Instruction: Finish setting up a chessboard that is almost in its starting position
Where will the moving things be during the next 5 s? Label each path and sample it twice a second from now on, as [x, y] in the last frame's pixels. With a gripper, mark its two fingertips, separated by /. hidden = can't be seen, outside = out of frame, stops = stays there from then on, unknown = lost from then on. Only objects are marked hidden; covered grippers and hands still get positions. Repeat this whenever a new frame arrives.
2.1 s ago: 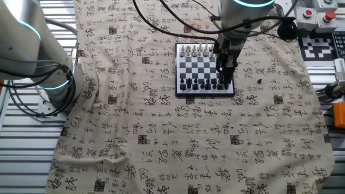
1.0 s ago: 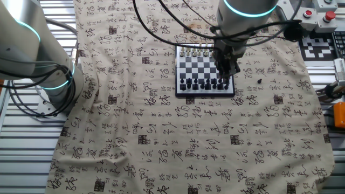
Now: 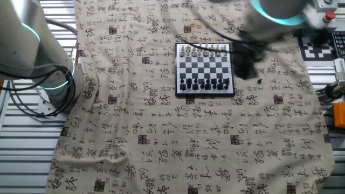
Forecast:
gripper: [235, 74]/[235, 74] [255, 74]/[255, 74] [261, 69]/[261, 69] [261, 68]/[261, 68] [261, 68]/[261, 68] [261, 68]/[261, 68] [261, 68]/[261, 68] [260, 68]/[260, 68] [261, 69]/[261, 69] [261, 73]/[263, 77] [261, 76]/[263, 81]

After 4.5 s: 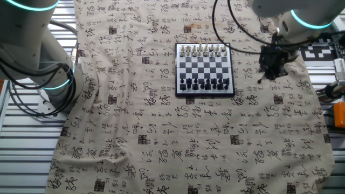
black chess pawn: [260, 81] [260, 81] [260, 81] [260, 81] [260, 81] [260, 81] [260, 81] [260, 81] [261, 75] [259, 71] [248, 71]
gripper: [261, 73]/[263, 77] [261, 76]/[263, 81] [260, 77]/[263, 81] [260, 77]/[262, 82] [260, 78]/[261, 80] [260, 78]/[261, 80] [260, 78]/[261, 80] [260, 78]/[261, 80] [261, 78]/[262, 79] [262, 67]/[263, 68] [247, 66]/[247, 67]

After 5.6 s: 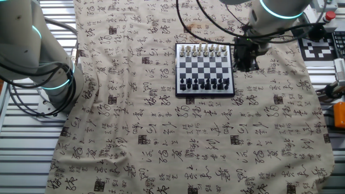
black chess pawn: [234, 70] [236, 70] [236, 70] [222, 75] [209, 81] [208, 81] [208, 81] [205, 81] [204, 81] stops
gripper: [236, 67]/[237, 68] [236, 68]/[237, 69] [237, 67]/[237, 68] [220, 71]/[220, 72] [206, 74]/[206, 76] [206, 73]/[206, 74] [205, 73]/[205, 75] [203, 74]/[203, 76] [202, 76]/[202, 77] stops

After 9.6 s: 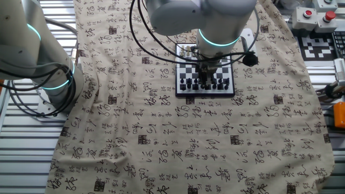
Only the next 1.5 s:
gripper: [201, 76]/[202, 81] [202, 76]/[202, 81] [202, 73]/[202, 78] [203, 65]/[203, 67]

